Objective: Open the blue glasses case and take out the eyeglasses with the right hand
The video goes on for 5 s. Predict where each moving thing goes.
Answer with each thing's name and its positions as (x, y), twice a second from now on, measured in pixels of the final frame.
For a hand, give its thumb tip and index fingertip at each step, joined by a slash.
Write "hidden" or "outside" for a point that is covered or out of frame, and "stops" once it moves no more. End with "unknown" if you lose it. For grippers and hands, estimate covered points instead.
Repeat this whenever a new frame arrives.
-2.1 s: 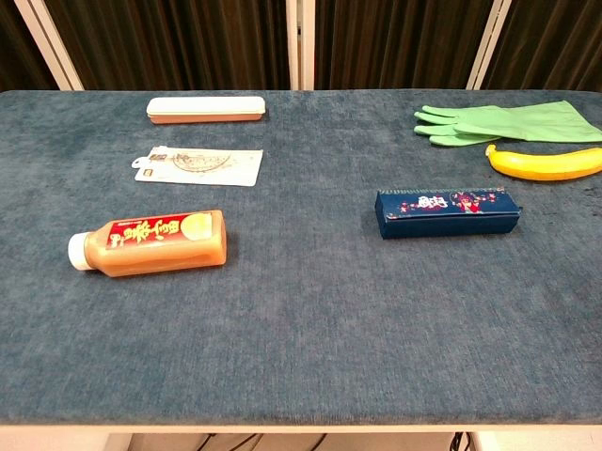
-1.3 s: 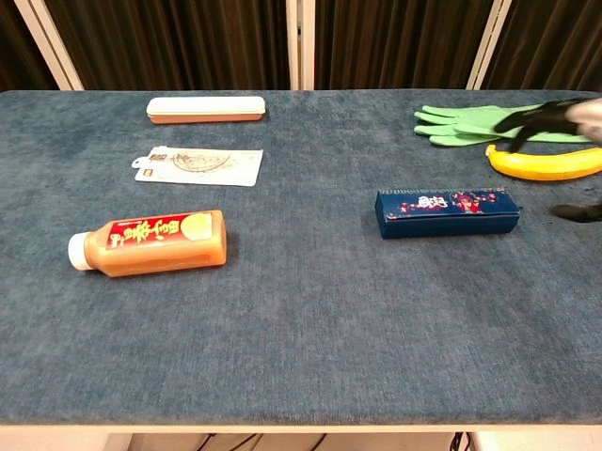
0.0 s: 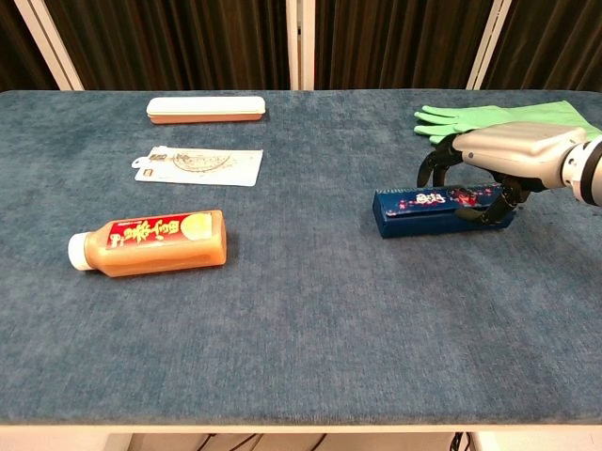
blue glasses case: (444, 210) (451, 212) (444, 203) (435, 203) (412, 201) (353, 194) (328, 172) (336, 178) (345, 178) (388, 198) (403, 211)
wire-frame eyeglasses: hidden hidden (450, 218) (441, 218) (411, 214) (340, 201) hidden (309, 175) (316, 172) (369, 176) (403, 186)
five-fingered robot hand: (455, 212)/(438, 190) (454, 187)/(440, 185) (450, 172)/(418, 130) (478, 197)/(422, 124) (474, 226)/(405, 149) (352, 231)/(295, 161) (300, 184)/(270, 167) (286, 177)/(262, 168) (289, 147)/(284, 158) (377, 147)/(368, 153) (419, 173)/(402, 162)

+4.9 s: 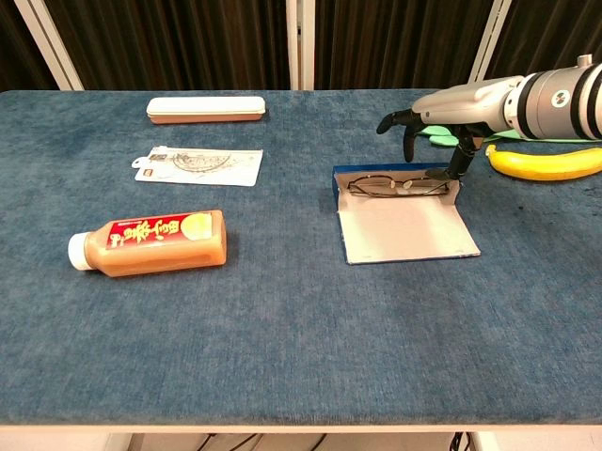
blue glasses case: (403, 211) (403, 211) (403, 211) (407, 199) (397, 180) (394, 194) stops
wire-frame eyeglasses: (403, 186) (403, 186) (403, 186) (401, 170) (393, 156) (401, 192) (412, 217) (412, 217) (412, 216) (412, 215) (390, 198)
five-fingered robot hand: (426, 173)/(408, 162) (390, 176)/(375, 163) (395, 172)/(382, 164) (393, 159)/(387, 151) (385, 136)/(386, 125) (385, 154)/(380, 132) (396, 173)/(374, 133) (413, 200)/(391, 182) (411, 215)/(399, 206) (410, 207)/(406, 204) (396, 192)/(390, 189)

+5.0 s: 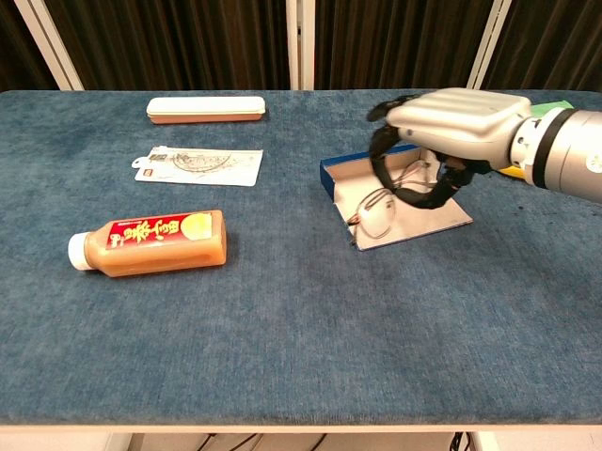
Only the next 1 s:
wire-frame eyeglasses: (390, 198) (277, 276) (255, 262)
five-fingered robot hand: (396, 192)/(390, 189) (290, 254)/(271, 252) (415, 197)/(362, 119)

